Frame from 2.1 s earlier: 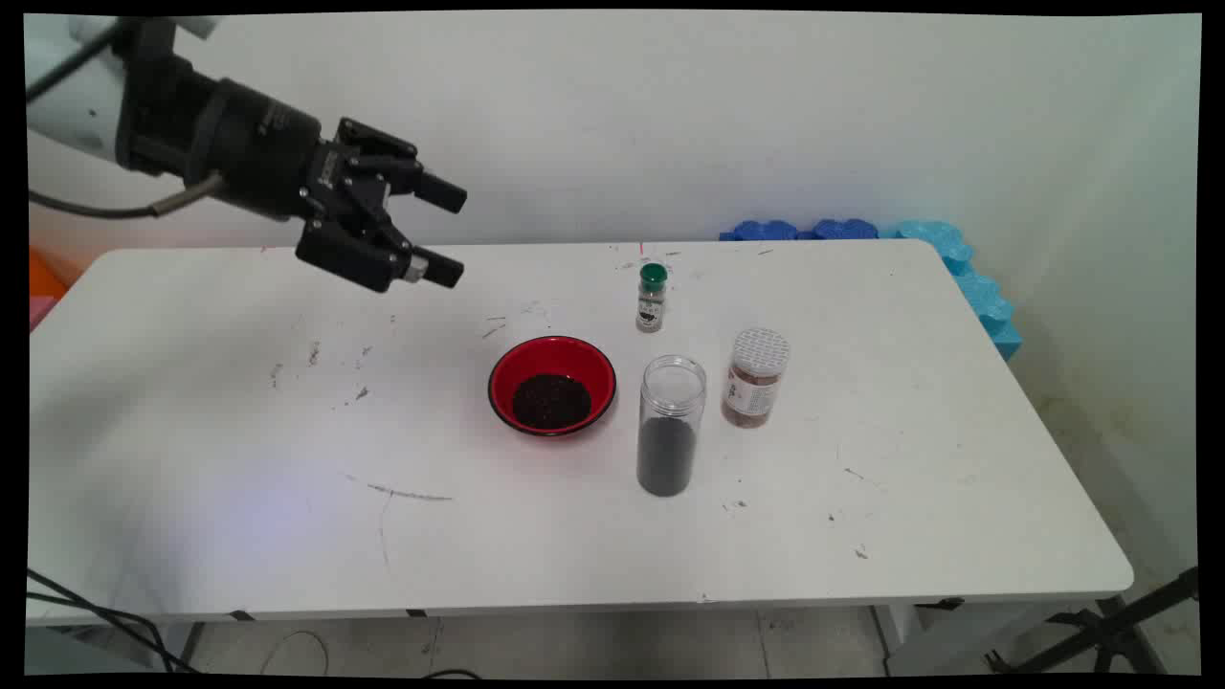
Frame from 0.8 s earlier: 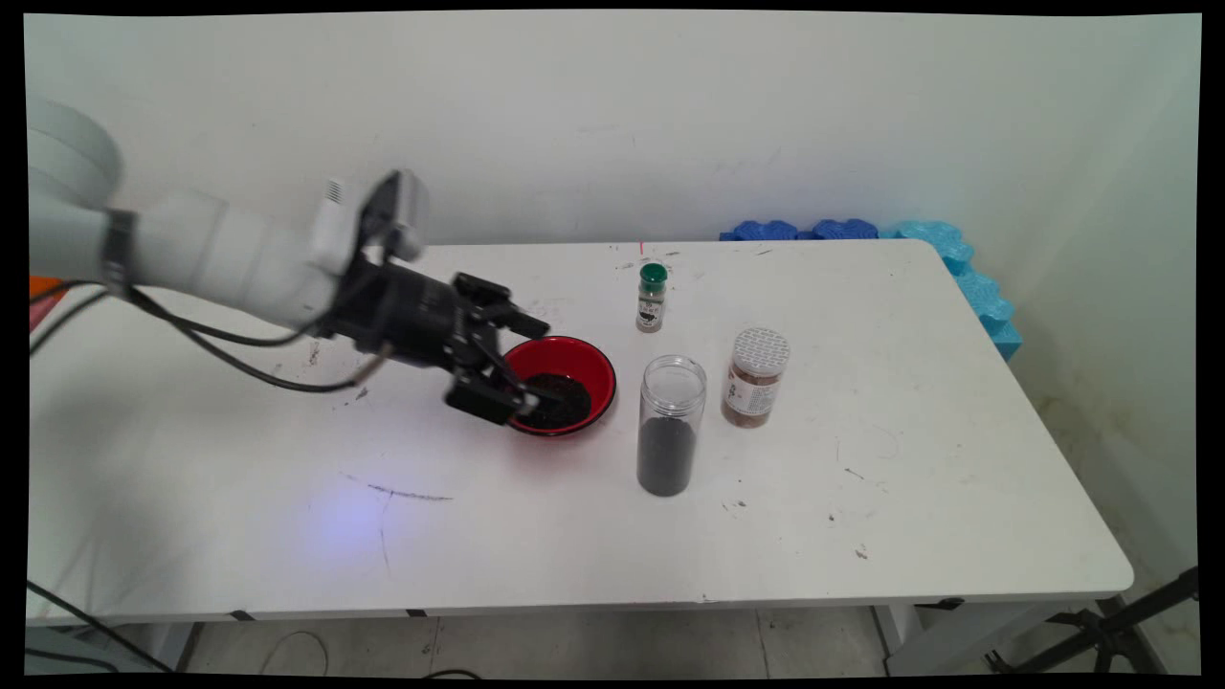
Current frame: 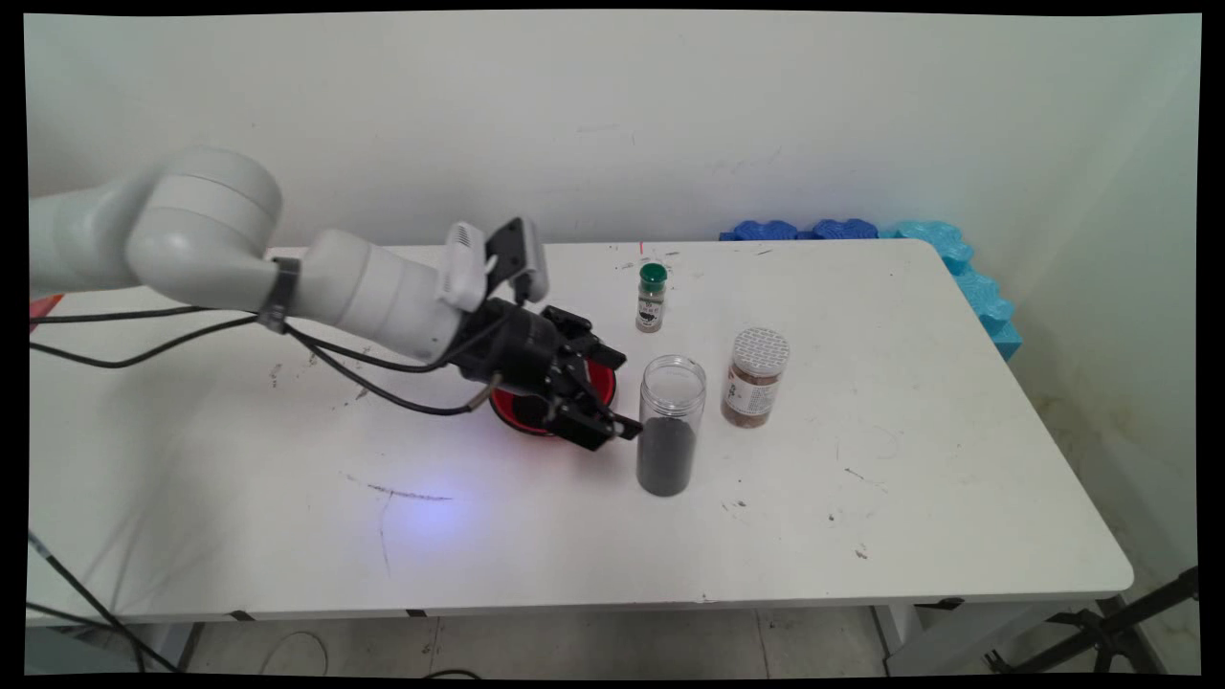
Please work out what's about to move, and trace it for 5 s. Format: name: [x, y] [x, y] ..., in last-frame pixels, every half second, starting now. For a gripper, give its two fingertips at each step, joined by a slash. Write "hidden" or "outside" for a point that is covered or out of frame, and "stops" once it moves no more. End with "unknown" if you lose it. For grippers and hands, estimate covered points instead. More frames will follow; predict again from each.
clear jar with black grains: [668, 425] [668, 425] [668, 425] [658, 420] [647, 414] [623, 396] [586, 362] [556, 327] [540, 317] [535, 330] [533, 351]
black two-finger gripper: [639, 431]/[624, 360] [664, 441]/[647, 372] [678, 447]/[662, 378] [670, 442]/[657, 378] [659, 434]/[649, 377] [633, 417]/[628, 360] [591, 385]/[591, 324] [560, 347]/[562, 288] [547, 328]/[544, 281] [545, 331]/[541, 299] [547, 342]/[543, 325]

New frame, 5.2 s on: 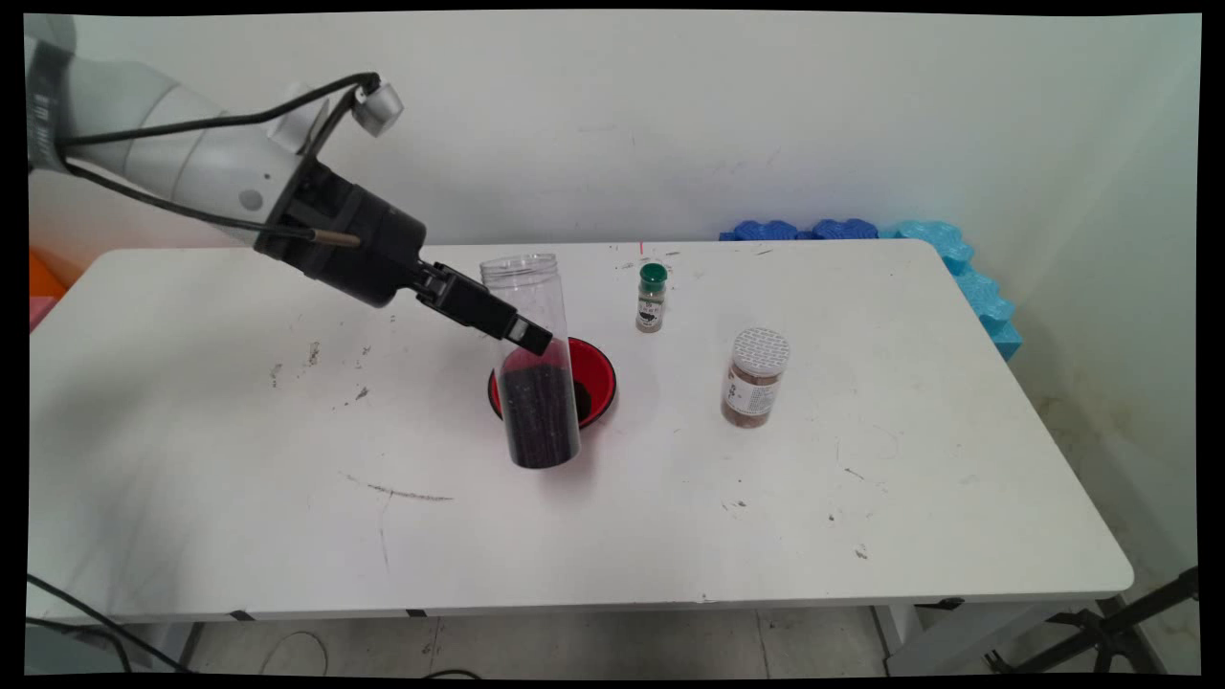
clear jar with black grains: [532, 360] [558, 370] [577, 379] [588, 380] [596, 373] [603, 365] [611, 352] [617, 336] [619, 322] [624, 309] [628, 299]
black two-finger gripper: [547, 346]/[544, 335] [570, 340]/[547, 349] [587, 339]/[553, 363] [597, 337]/[558, 371] [601, 324]/[561, 369] [605, 312]/[563, 367] [608, 300]/[570, 361] [609, 290]/[579, 355] [607, 280]/[587, 348] [609, 270]/[593, 341] [611, 264]/[601, 331]

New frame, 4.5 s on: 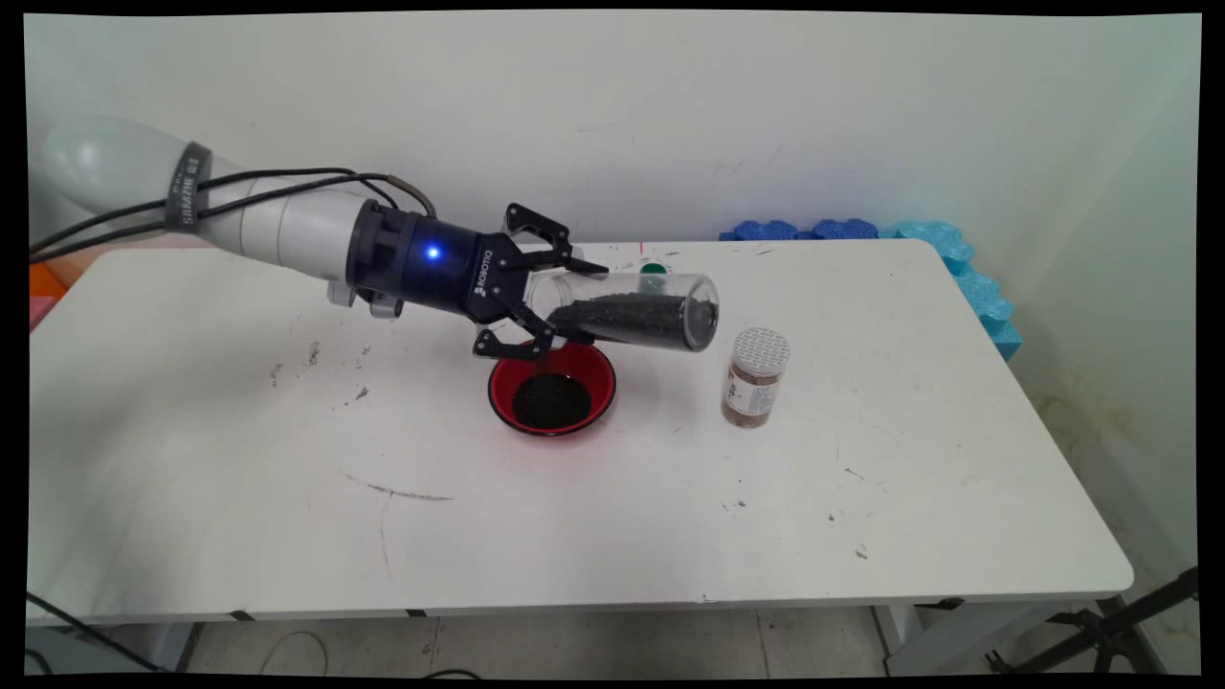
clear jar with black grains: [624, 308] [628, 298] [630, 295] [626, 303] [622, 310] [618, 317] [619, 301] [620, 288] [618, 284] [615, 289] [610, 310]
black two-finger gripper: [609, 270]/[593, 341] [611, 264]/[601, 331] [612, 260]/[603, 329] [613, 262]/[597, 328] [614, 264]/[591, 327] [615, 265]/[586, 323] [619, 253]/[589, 296] [623, 246]/[594, 273] [626, 262]/[609, 269] [625, 285]/[616, 265] [620, 317]/[613, 275]

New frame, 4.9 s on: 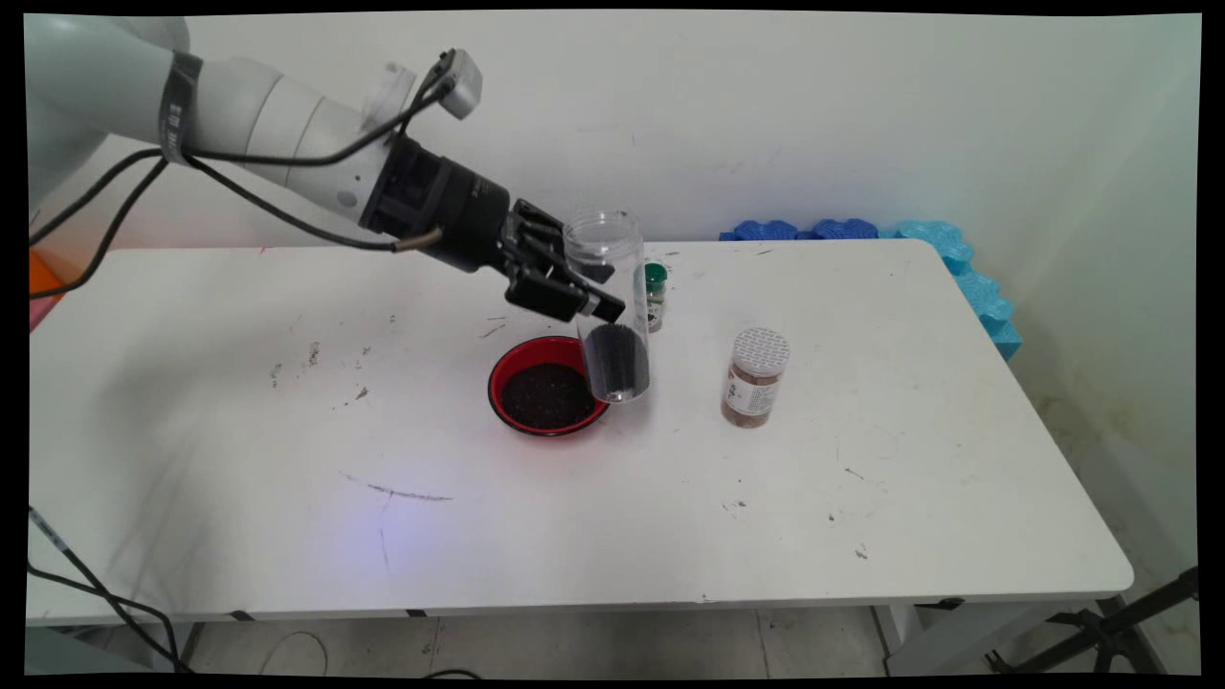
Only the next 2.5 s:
clear jar with black grains: [611, 306] [609, 320] [609, 336] [629, 374] [651, 408] [658, 424]
black two-finger gripper: [620, 312]/[612, 272] [619, 331]/[614, 285] [621, 353]/[617, 301] [643, 391]/[635, 337] [664, 423]/[655, 371] [671, 439]/[662, 389]

